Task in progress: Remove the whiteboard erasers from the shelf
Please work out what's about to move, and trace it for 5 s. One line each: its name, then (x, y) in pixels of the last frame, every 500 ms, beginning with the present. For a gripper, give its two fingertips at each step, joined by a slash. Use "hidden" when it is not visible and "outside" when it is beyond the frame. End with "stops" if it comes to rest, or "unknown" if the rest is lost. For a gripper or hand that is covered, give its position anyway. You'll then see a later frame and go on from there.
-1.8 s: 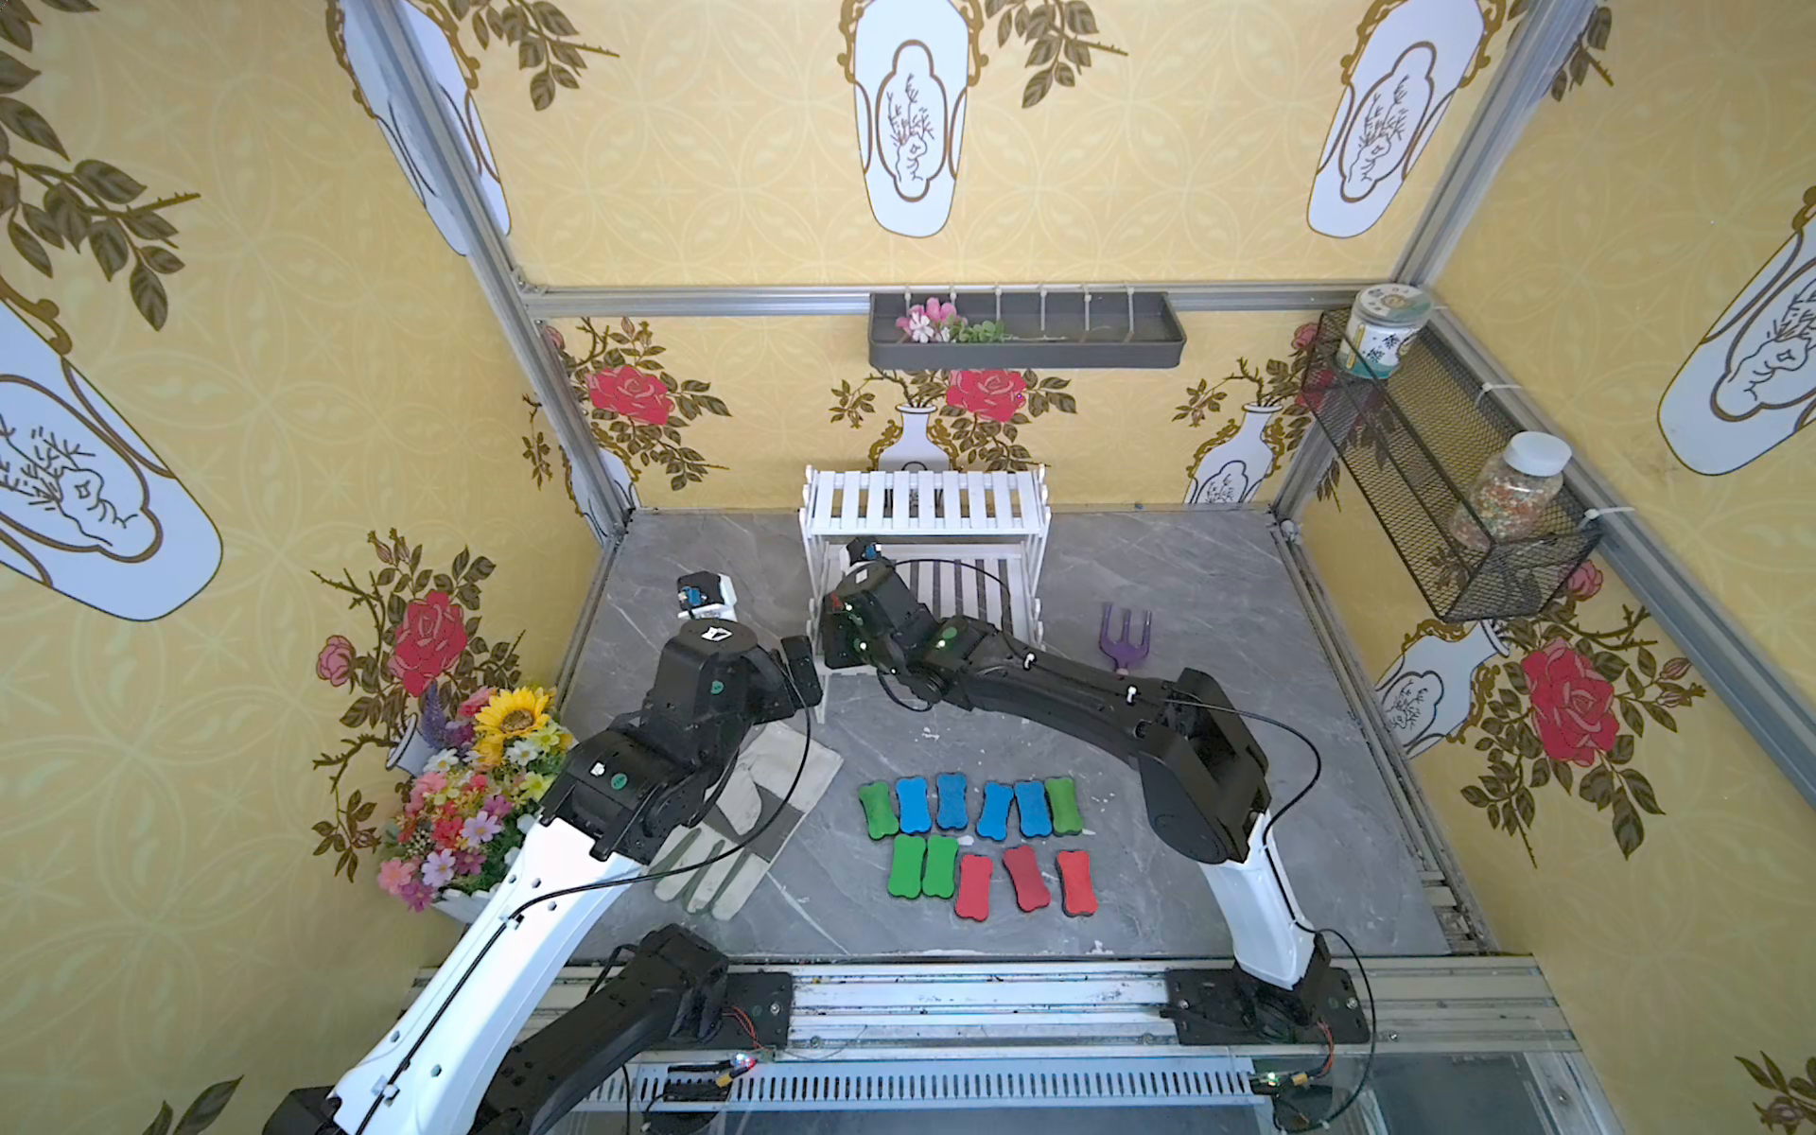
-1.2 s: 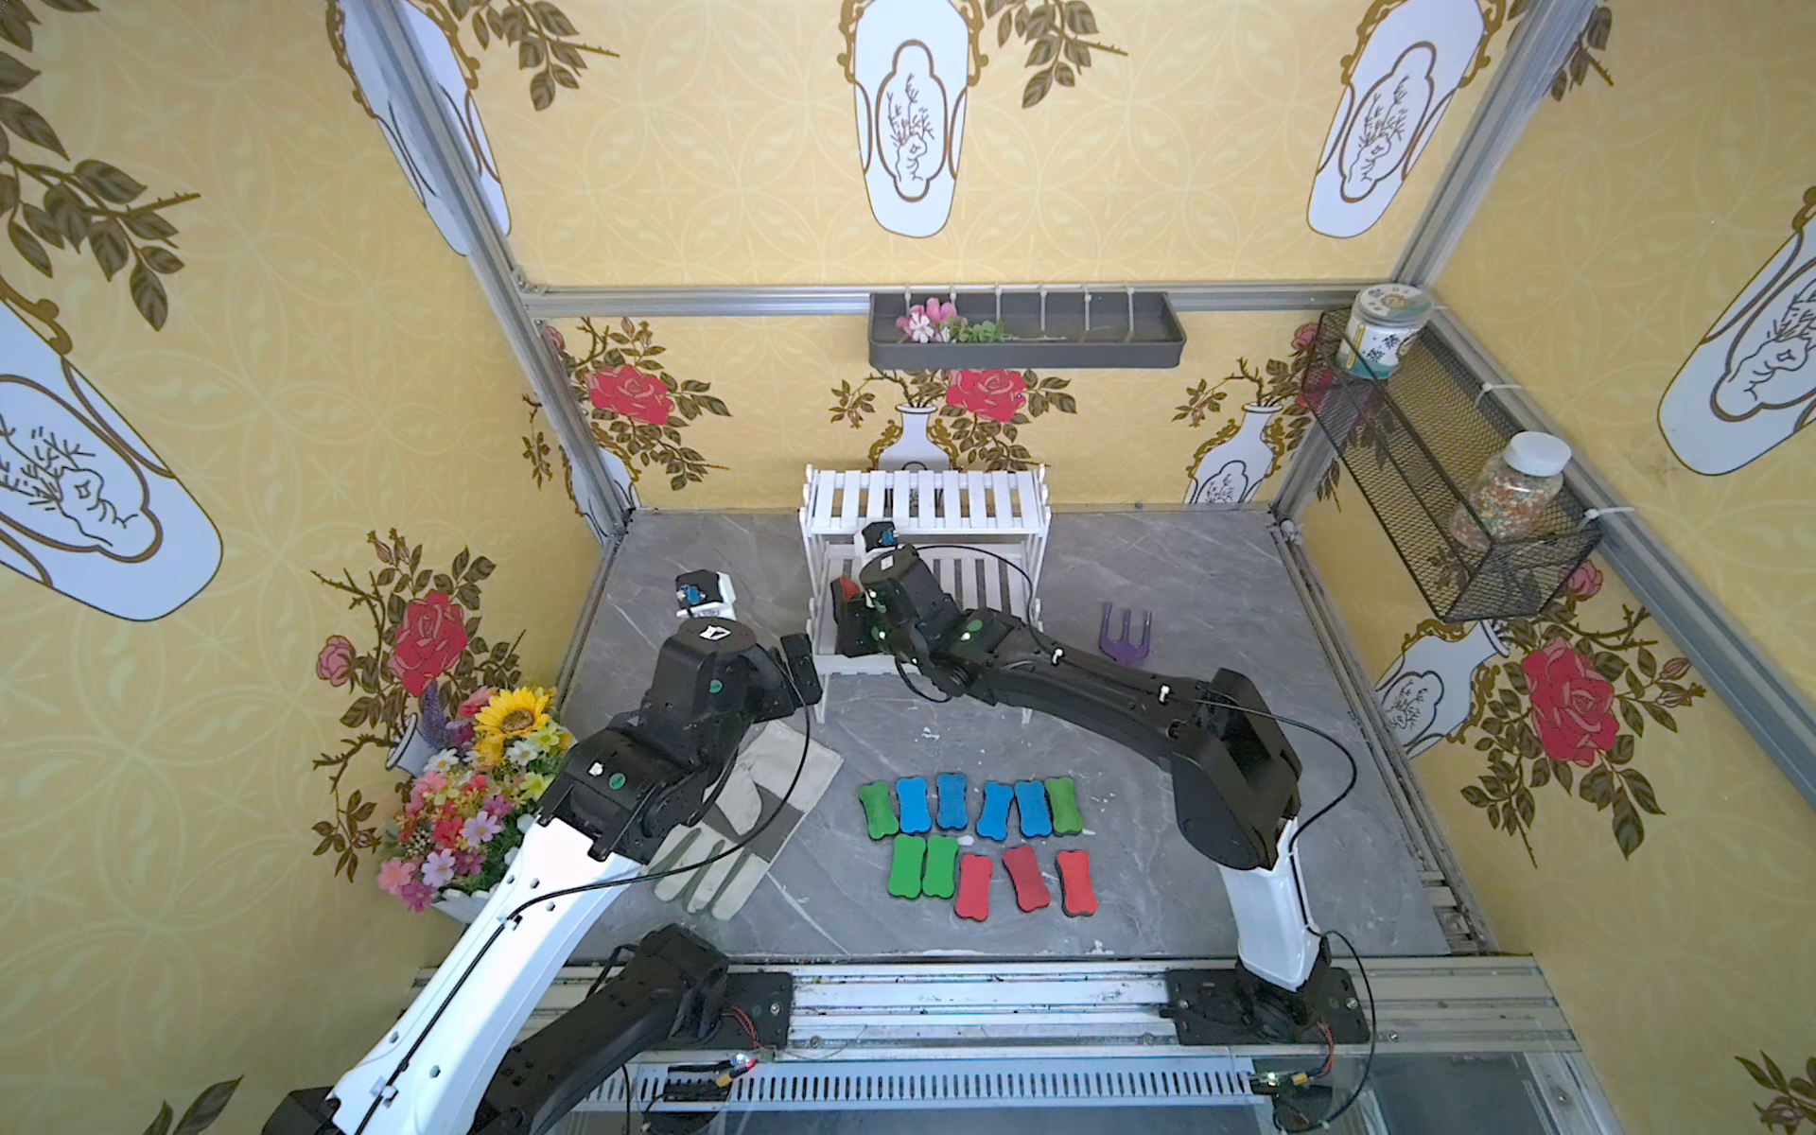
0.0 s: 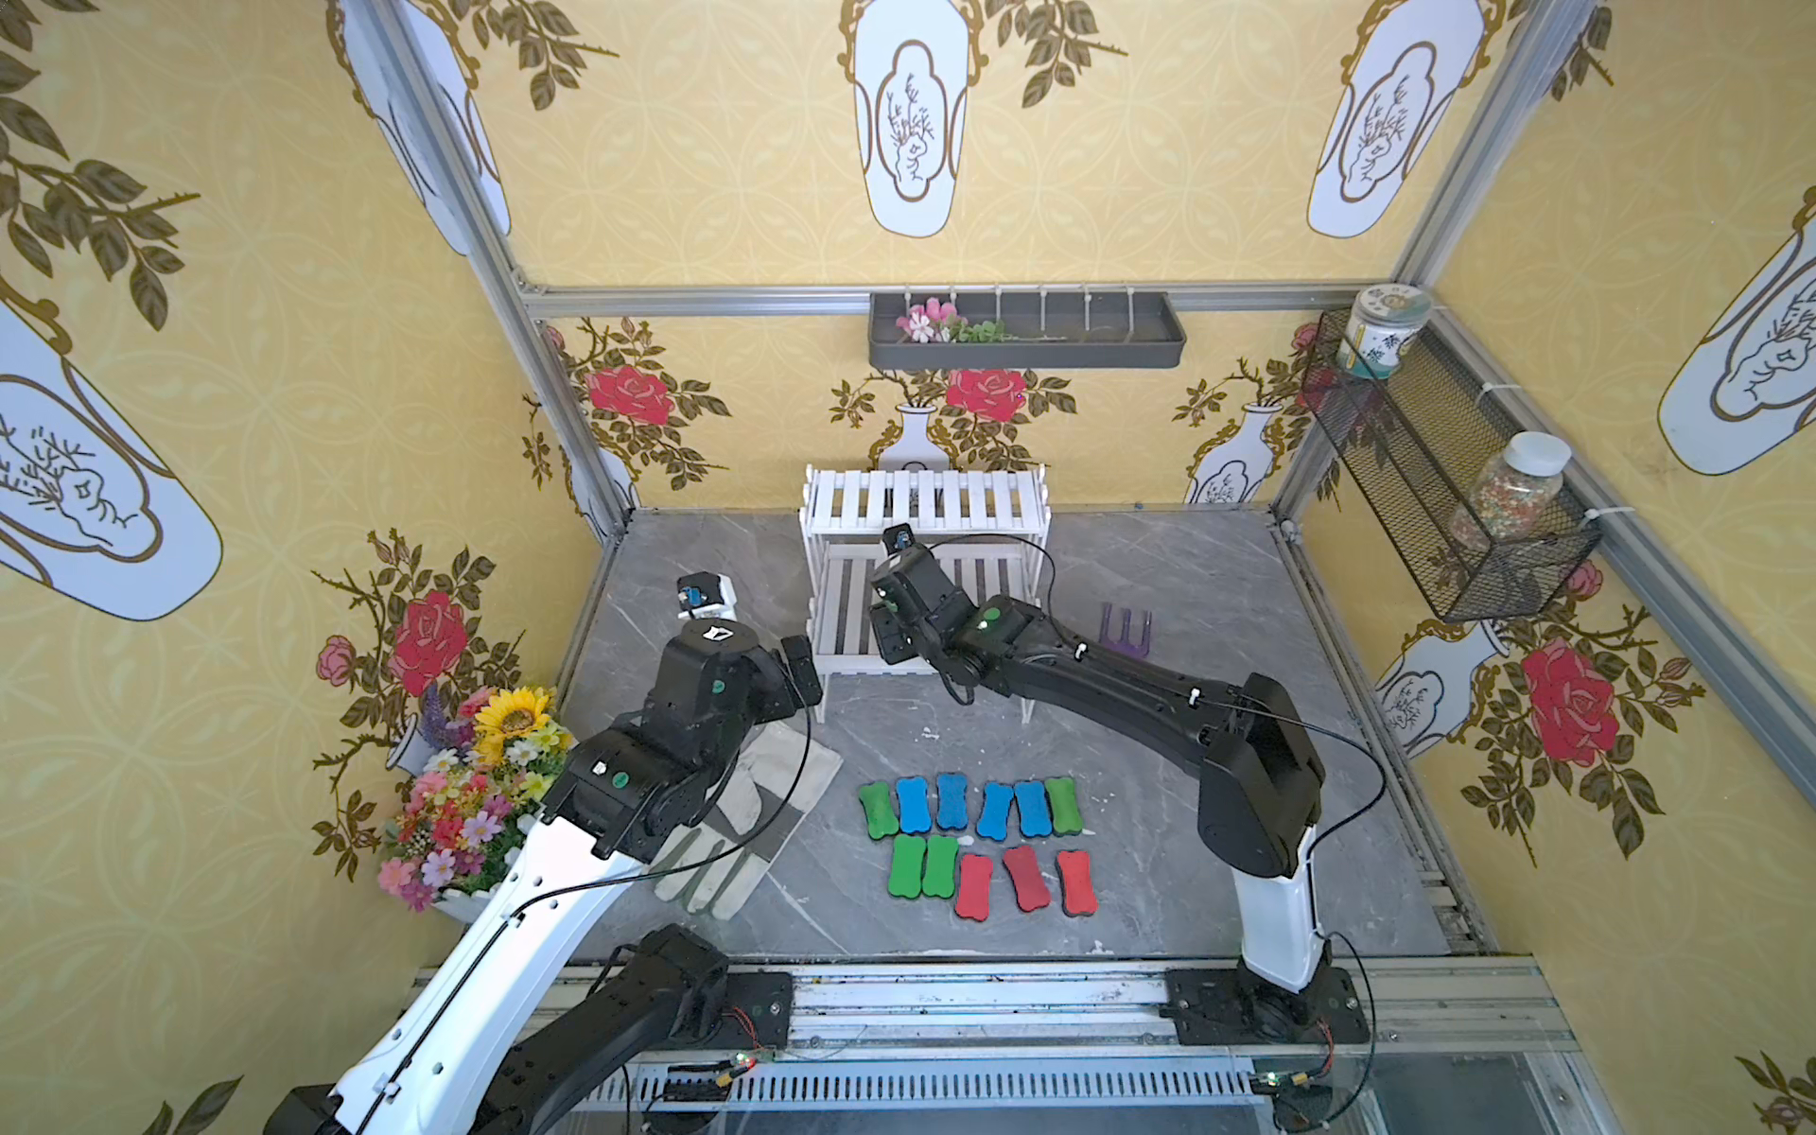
red whiteboard eraser: hidden hidden hidden hidden (888, 621) hidden hidden (866, 871) stops
robot's left gripper: (725, 661)/(807, 643) (725, 664)/(807, 646) (725, 667)/(808, 649) (725, 668)/(808, 650) (724, 672)/(806, 653) (721, 670)/(802, 650) (724, 672)/(805, 653) (717, 669)/(799, 649) (707, 673)/(790, 652) (693, 668)/(778, 645) (684, 669)/(771, 645)
robot's right gripper: (881, 615)/(921, 603) (882, 618)/(930, 608) (878, 614)/(918, 606) (885, 615)/(912, 609) (884, 615)/(907, 611) (867, 773)/(891, 767) (860, 870)/(882, 858) (859, 866)/(883, 850) (849, 871)/(883, 845) (870, 833)/(886, 819) (896, 846)/(901, 840)

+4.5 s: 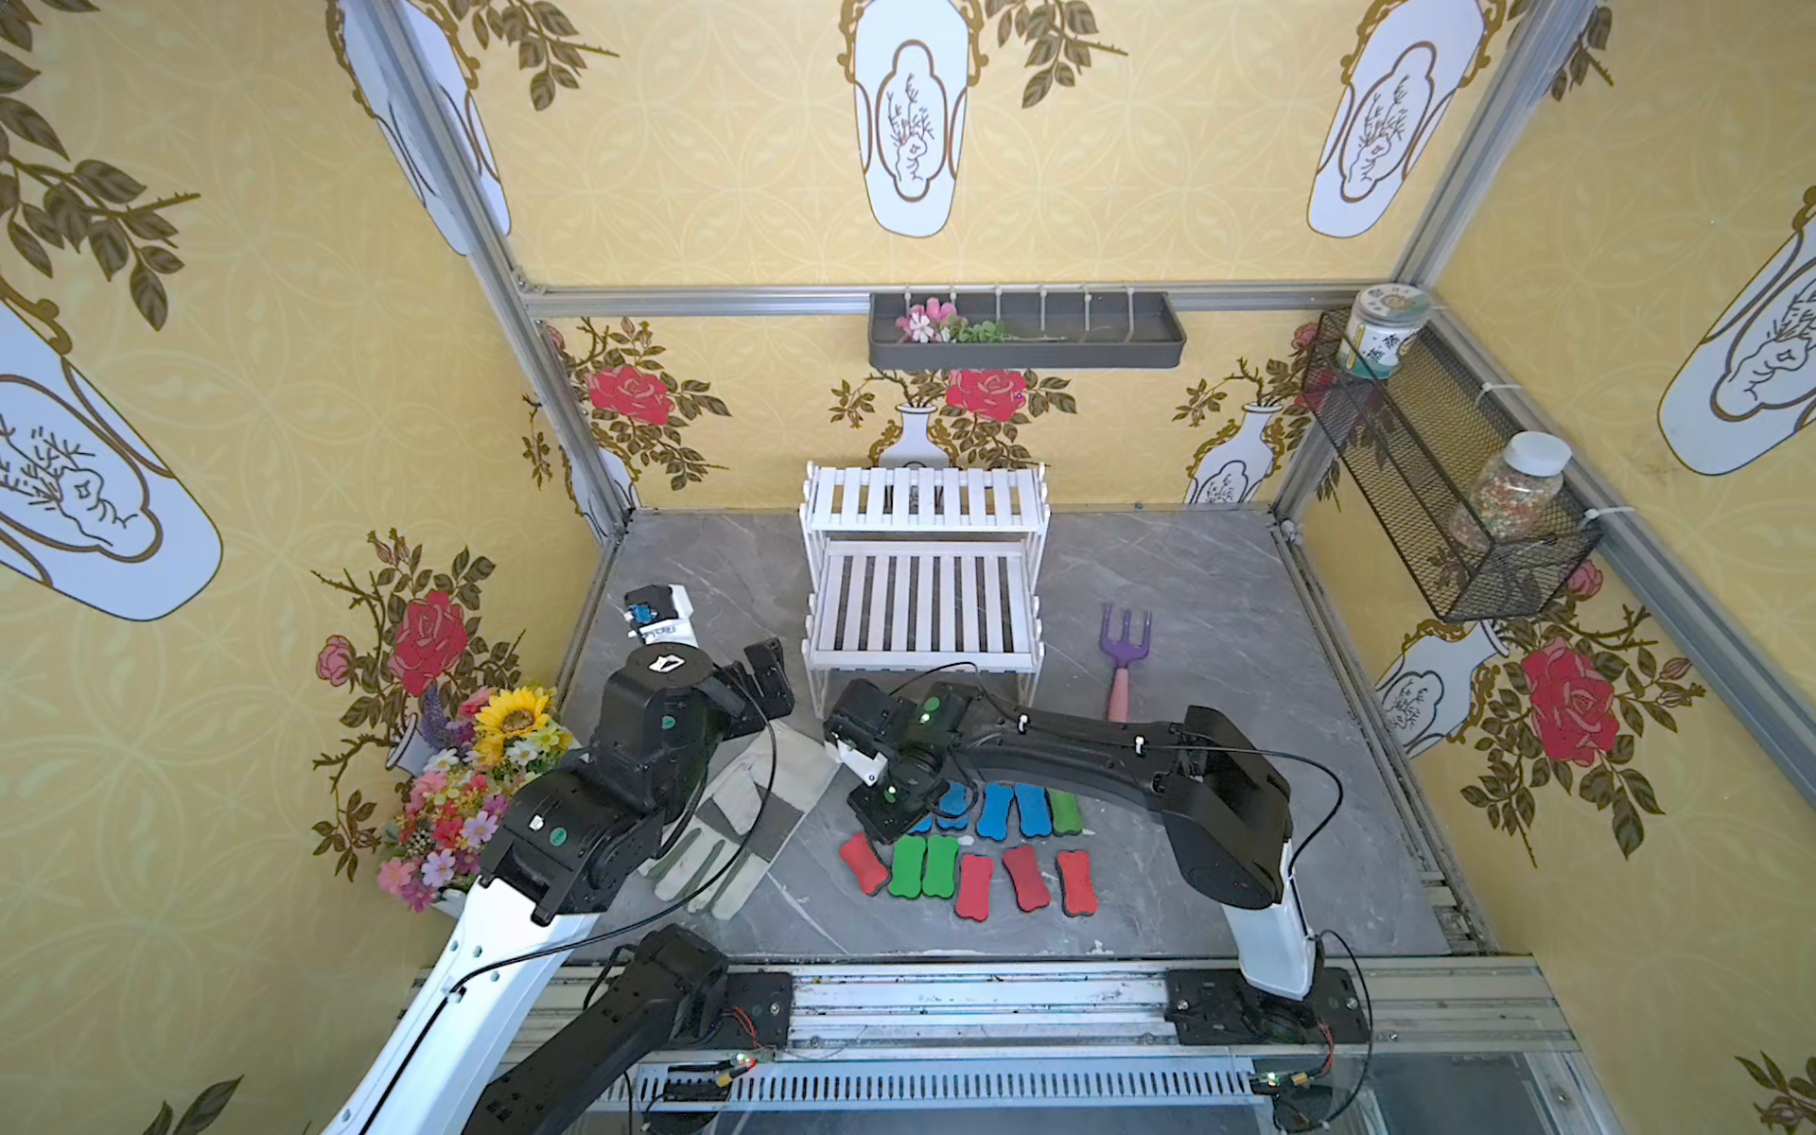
robot's left gripper: (693, 668)/(778, 645) (684, 669)/(771, 645) (682, 663)/(770, 640) (678, 665)/(766, 642) (652, 659)/(742, 631) (660, 660)/(750, 632) (683, 660)/(770, 633) (716, 634)/(798, 620) (667, 656)/(741, 640) (673, 648)/(746, 633) (690, 673)/(760, 662)
robot's right gripper: (870, 833)/(887, 819) (896, 846)/(901, 840) (880, 867)/(882, 865) (843, 863)/(853, 848) (821, 873)/(827, 863) (853, 860)/(859, 852) (857, 803)/(885, 770) (942, 699)/(1001, 671) (1022, 632)/(1091, 626) (1076, 607)/(1148, 613) (1079, 609)/(1151, 614)

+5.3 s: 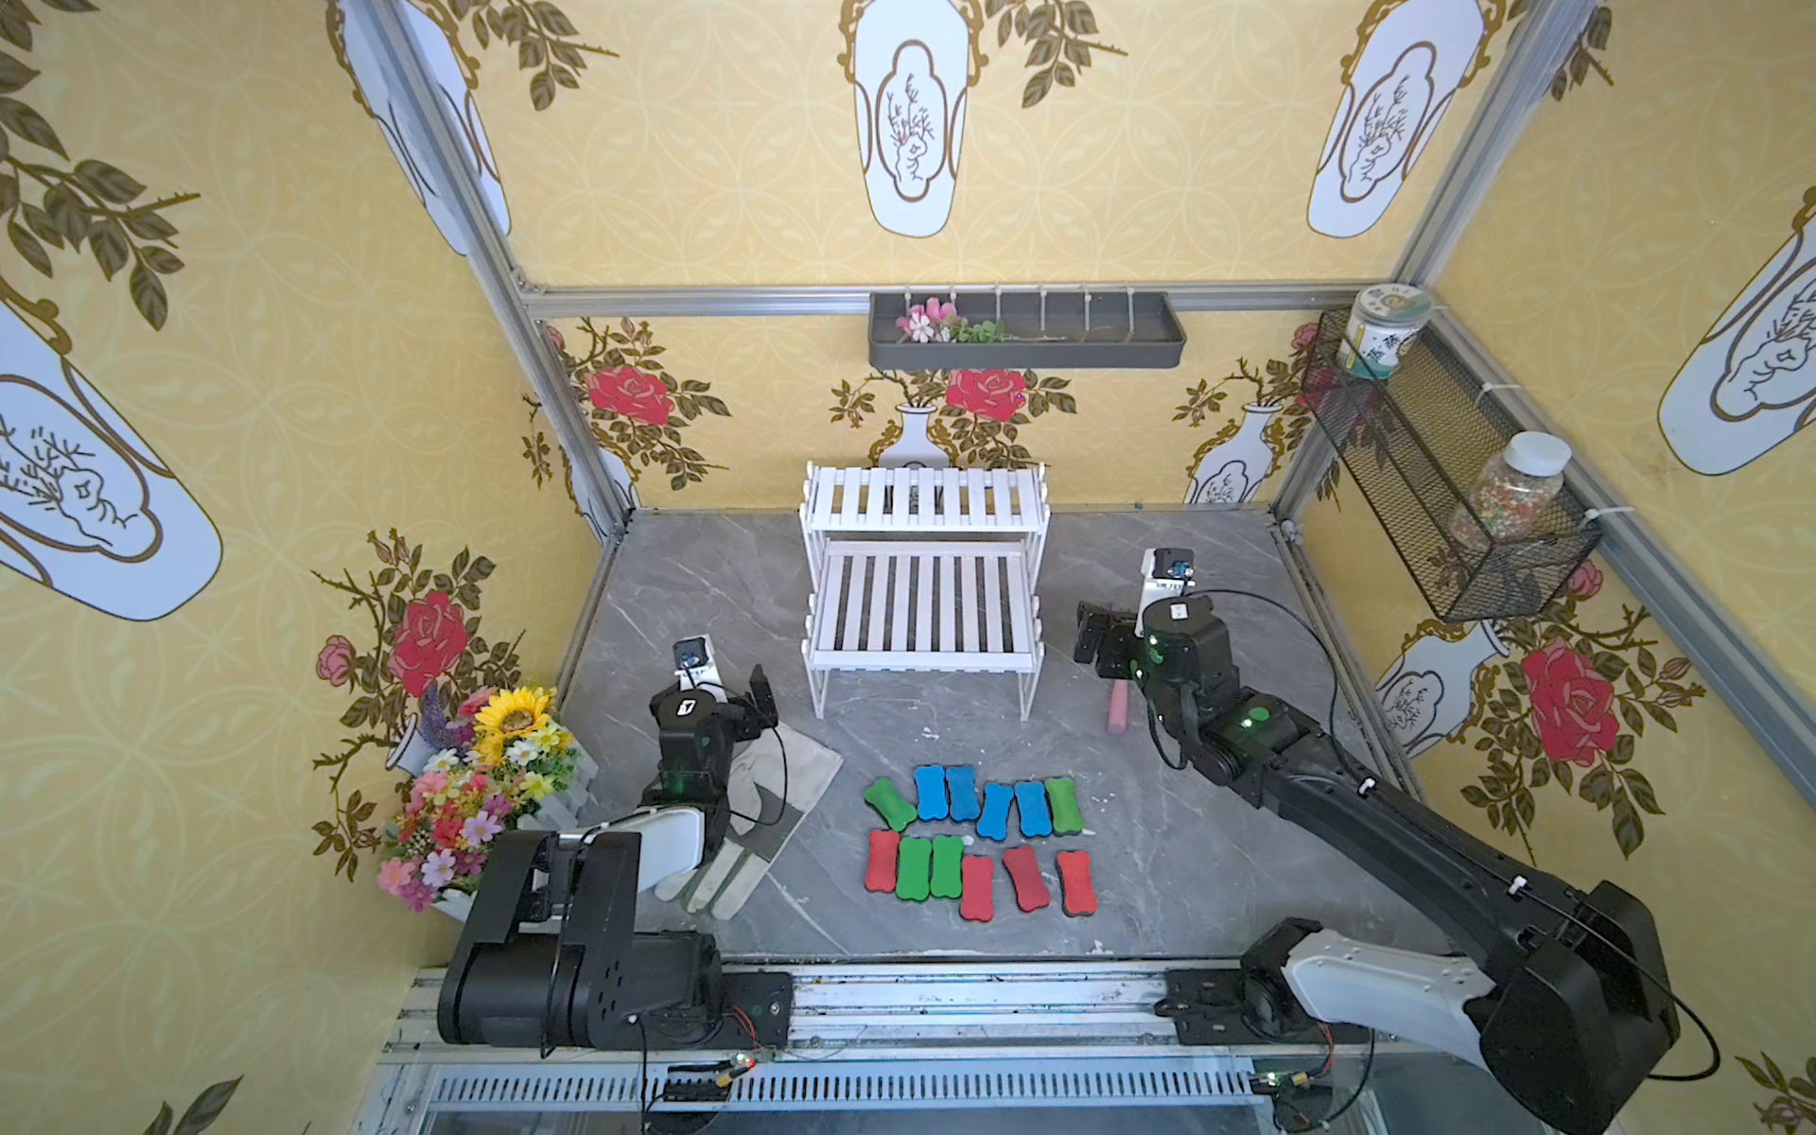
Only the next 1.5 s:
robot's right gripper: (1081, 607)/(1154, 612) (1092, 607)/(1166, 612) (1187, 648)/(1262, 659) (1177, 708)/(1248, 716)

